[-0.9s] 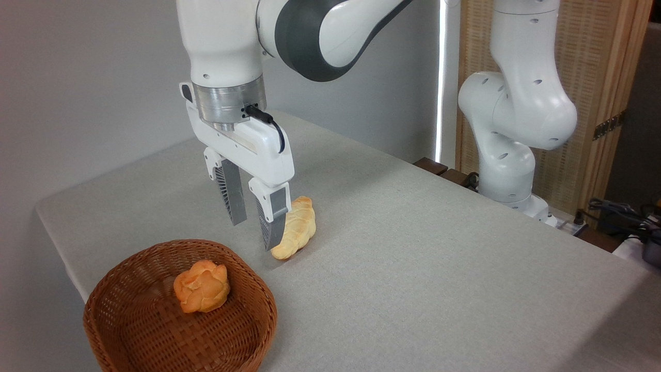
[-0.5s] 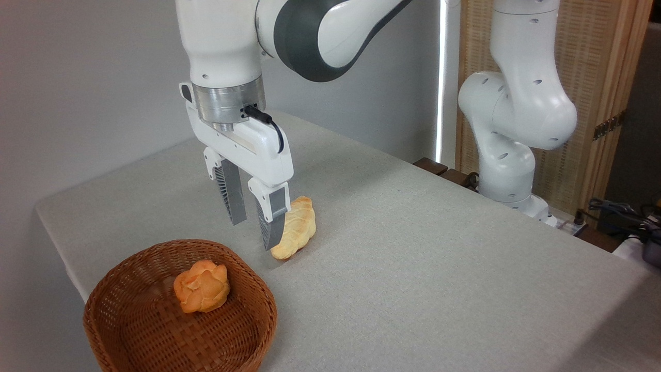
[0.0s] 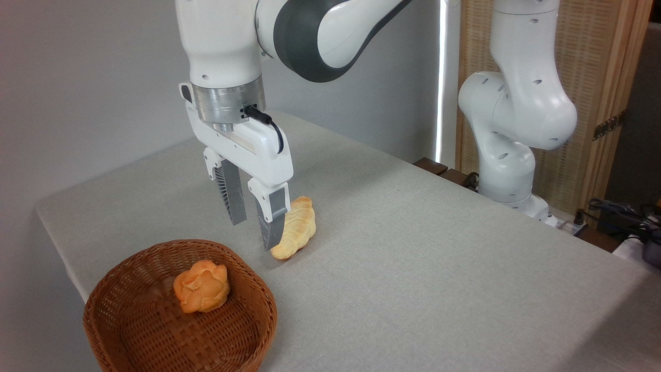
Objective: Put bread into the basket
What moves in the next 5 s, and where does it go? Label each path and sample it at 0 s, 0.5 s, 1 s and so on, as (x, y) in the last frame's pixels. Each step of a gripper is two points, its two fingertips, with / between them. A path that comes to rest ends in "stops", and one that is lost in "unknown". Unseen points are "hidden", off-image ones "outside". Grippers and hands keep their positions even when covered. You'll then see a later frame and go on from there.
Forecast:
robot gripper: (240, 222)/(273, 248) (240, 222)/(273, 248) (238, 221)/(271, 247) (240, 221)/(274, 245) (252, 223)/(289, 241) (263, 225)/(303, 238) (264, 226)/(303, 239) (262, 227)/(300, 240) (262, 229)/(300, 242) (266, 233)/(299, 243) (267, 231)/(292, 240)

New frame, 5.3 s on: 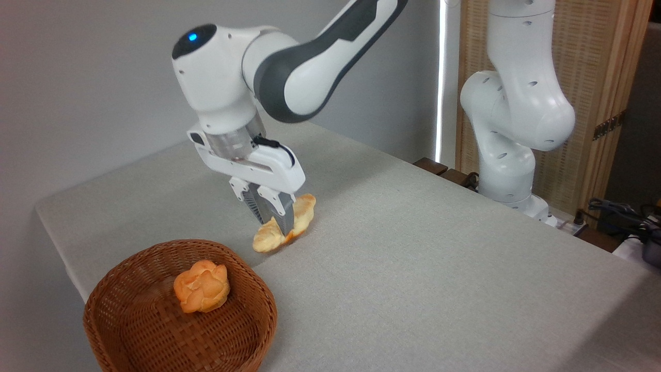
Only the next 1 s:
yellow croissant: (285, 224) (219, 223) (170, 237)
robot gripper: (266, 226)/(288, 235) (201, 220)/(223, 232) (150, 227)/(177, 248)

